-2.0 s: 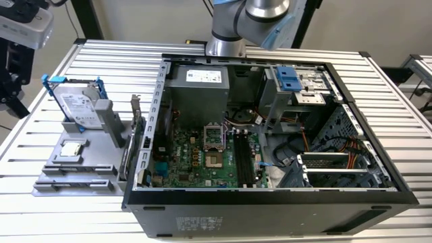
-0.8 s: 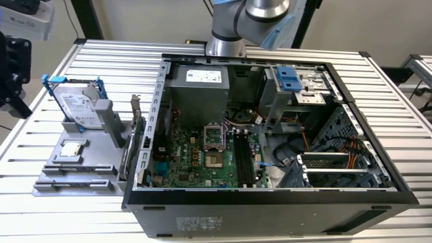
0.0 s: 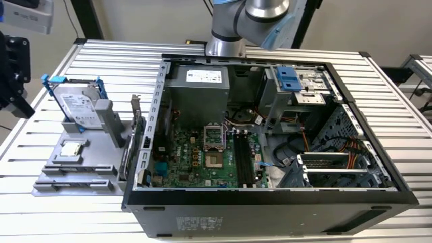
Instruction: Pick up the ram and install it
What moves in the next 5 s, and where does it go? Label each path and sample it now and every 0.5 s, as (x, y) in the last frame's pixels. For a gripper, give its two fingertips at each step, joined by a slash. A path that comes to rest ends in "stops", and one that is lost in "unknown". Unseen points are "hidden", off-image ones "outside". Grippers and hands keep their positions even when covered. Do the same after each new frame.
gripper: (27, 114)/(27, 114) (27, 114)/(27, 114) (26, 114)/(26, 114) (26, 114)/(26, 114) (26, 114)/(26, 114) (26, 114)/(26, 114) (26, 114)/(26, 114) (26, 114)/(26, 114) (31, 87)/(8, 132) stops

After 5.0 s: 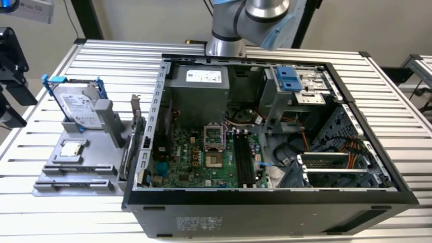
gripper: (31, 87)/(8, 132) (33, 87)/(7, 133) (35, 88)/(7, 134) (35, 88)/(7, 134) (36, 89)/(8, 135) (37, 92)/(10, 137) (38, 94)/(12, 139) (40, 95)/(13, 140) (40, 96)/(14, 141) (41, 98)/(16, 143) (42, 99)/(17, 144)

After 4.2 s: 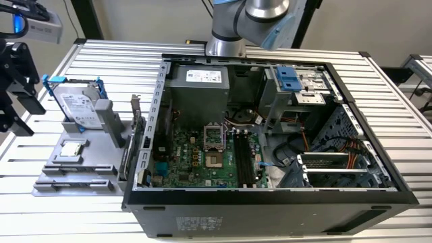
gripper: (41, 97)/(15, 142) (42, 98)/(16, 143) (43, 100)/(18, 144) (44, 101)/(19, 146) (45, 103)/(21, 147) (46, 105)/(22, 149) (47, 106)/(23, 151) (48, 108)/(24, 152) stops

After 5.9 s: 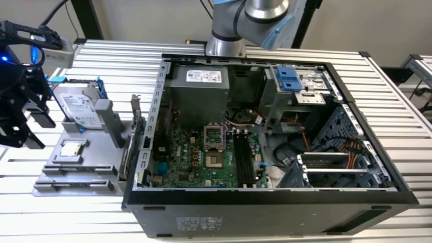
gripper: (51, 111)/(27, 155) (51, 112)/(28, 156) (52, 113)/(28, 156) (53, 114)/(29, 157) (53, 114)/(30, 158) (54, 115)/(31, 159) (54, 116)/(31, 159) (55, 117)/(32, 160) (55, 118)/(33, 161) stops

